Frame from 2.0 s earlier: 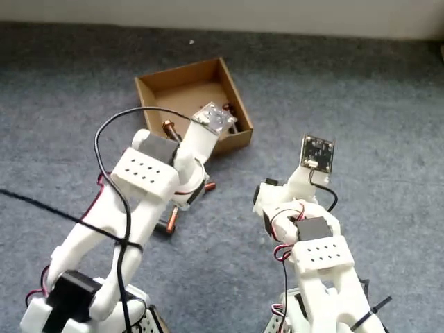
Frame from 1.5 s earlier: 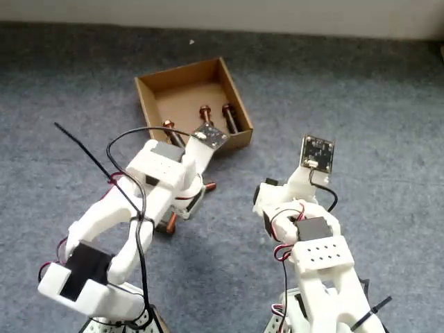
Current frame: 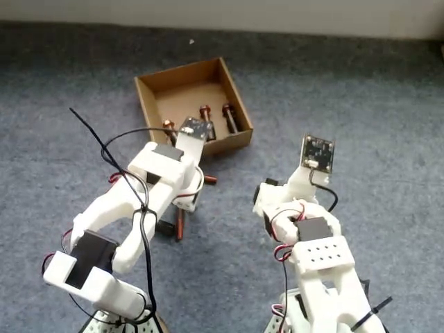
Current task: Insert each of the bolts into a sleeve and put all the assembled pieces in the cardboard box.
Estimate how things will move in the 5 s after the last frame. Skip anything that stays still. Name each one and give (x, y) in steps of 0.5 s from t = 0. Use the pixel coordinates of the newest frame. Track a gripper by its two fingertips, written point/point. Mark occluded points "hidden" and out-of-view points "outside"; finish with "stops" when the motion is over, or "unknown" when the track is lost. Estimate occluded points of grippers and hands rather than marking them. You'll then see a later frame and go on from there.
copper bolt: (181, 216) (176, 207) (171, 199) (166, 186) (166, 155) (163, 150) (181, 163) (184, 166) (186, 168) (191, 168) (205, 172)
black sleeve: (270, 190) (264, 193) (259, 196) (252, 198) (236, 198) (214, 198) (198, 197) (198, 194) (197, 193) (202, 191) (211, 188)
left gripper: (174, 201)/(187, 202) (169, 192)/(182, 193) (165, 182)/(178, 184) (160, 170)/(175, 172) (158, 147)/(174, 149) (152, 145)/(170, 146) (171, 157)/(189, 159) (174, 159)/(192, 162) (175, 159)/(194, 164) (166, 159)/(186, 163) (149, 166)/(166, 169)
right gripper: (263, 190)/(277, 193) (257, 193)/(272, 195) (252, 196)/(266, 197) (244, 198)/(259, 198) (228, 199)/(244, 196) (205, 201)/(221, 193) (191, 204)/(205, 190) (190, 202)/(204, 185) (190, 201)/(203, 185) (194, 198)/(207, 183) (203, 191)/(218, 180)

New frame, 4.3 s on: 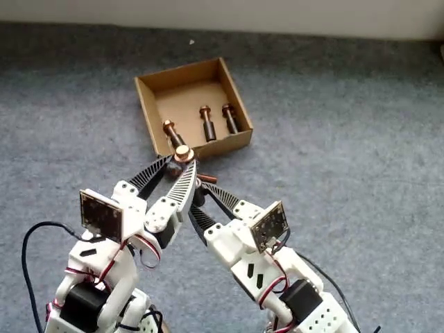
copper bolt: (186, 166) (199, 170) (213, 175) (226, 180) (224, 160) (204, 128) (193, 122) (189, 129) (183, 131) stops
black sleeve: (198, 192) (207, 189) (217, 186) (227, 182) (225, 163) (204, 128) (192, 119) (188, 127) (182, 130) stops
left gripper: (173, 156)/(194, 161) (156, 163)/(174, 167) (138, 170)/(155, 173) (121, 178)/(135, 179) (123, 192)/(136, 193) (123, 196)/(136, 196) (123, 196)/(136, 196) (115, 196)/(128, 196) (99, 197)/(112, 197) (94, 195)/(106, 194) (91, 194)/(103, 193)
right gripper: (190, 201)/(203, 185) (199, 194)/(214, 181) (208, 187)/(224, 178) (217, 180)/(234, 175) (215, 162)/(232, 156) (195, 128)/(212, 123) (182, 116)/(200, 114) (190, 131)/(208, 128) (196, 166)/(214, 160) (167, 207)/(182, 196) (150, 229)/(164, 215)

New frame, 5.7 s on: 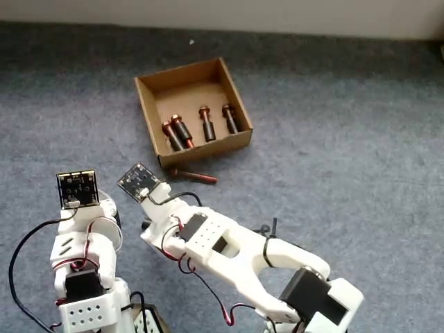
black sleeve: (154, 227) (154, 227) (154, 225) (171, 225) (194, 232) (198, 236) (196, 236) (194, 234) hidden hidden hidden
right gripper: (152, 234)/(162, 219) (153, 234)/(161, 220) (153, 232)/(161, 219) (168, 232)/(177, 219) (190, 239)/(200, 226) (195, 243)/(205, 230) (194, 243)/(203, 229) (190, 242)/(198, 227) (185, 242)/(190, 226) (189, 225)/(196, 214) (205, 196)/(219, 191)

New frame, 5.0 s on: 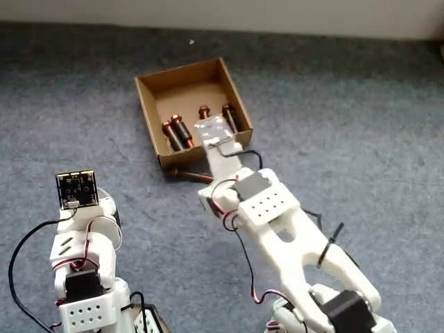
left gripper: (90, 192)/(102, 191) (99, 185)/(112, 184) (121, 176)/(133, 178) (147, 168)/(165, 170) (168, 172)/(188, 172) (176, 177)/(196, 176) (176, 177)/(194, 174) (176, 176)/(194, 173) (171, 180)/(190, 172) (169, 176)/(189, 174) (171, 176)/(192, 173)
right gripper: (205, 196)/(219, 191) (264, 187)/(277, 190) stops

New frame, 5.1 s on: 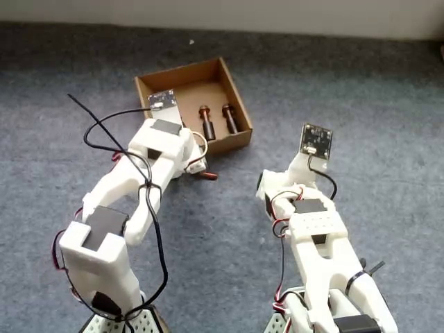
copper bolt: (194, 173) (187, 177) (187, 178) hidden hidden hidden (185, 187) (185, 187) (187, 187) (185, 186) (182, 185)
left gripper: (172, 176)/(192, 173) (172, 179)/(189, 177) (172, 179)/(191, 177) (189, 177)/(208, 178) (201, 185)/(217, 187) (198, 194)/(215, 196) (162, 186)/(184, 187) (161, 190)/(182, 188) (162, 184)/(183, 181) (164, 187)/(189, 183) (167, 183)/(187, 182)
right gripper: (267, 187)/(281, 190) (267, 187)/(281, 190) (267, 187)/(280, 191) (268, 189)/(282, 192) (275, 189)/(289, 192) stops

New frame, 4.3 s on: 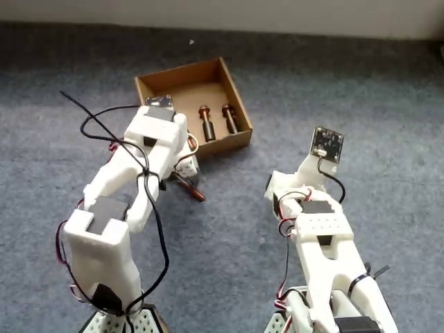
copper bolt: (187, 187) (183, 185) (180, 184) (177, 182) (162, 201) (157, 209) (163, 217) (165, 219) (166, 213) hidden hidden
left gripper: (162, 188)/(190, 184) (166, 185)/(188, 182) (169, 182)/(186, 181) (172, 178)/(185, 180) (158, 194)/(170, 197) (154, 201)/(166, 205) (157, 204)/(173, 213) (162, 205)/(177, 214) (166, 201)/(177, 209) (160, 189)/(171, 195) (153, 169)/(167, 171)
right gripper: (275, 189)/(289, 192) (275, 189)/(289, 192) (275, 189)/(289, 192) (275, 189)/(289, 192) (275, 189)/(289, 192) (275, 189)/(289, 192) (275, 189)/(289, 192) (275, 189)/(289, 192) (275, 189)/(289, 192) (275, 187)/(289, 190) (257, 178)/(273, 178)

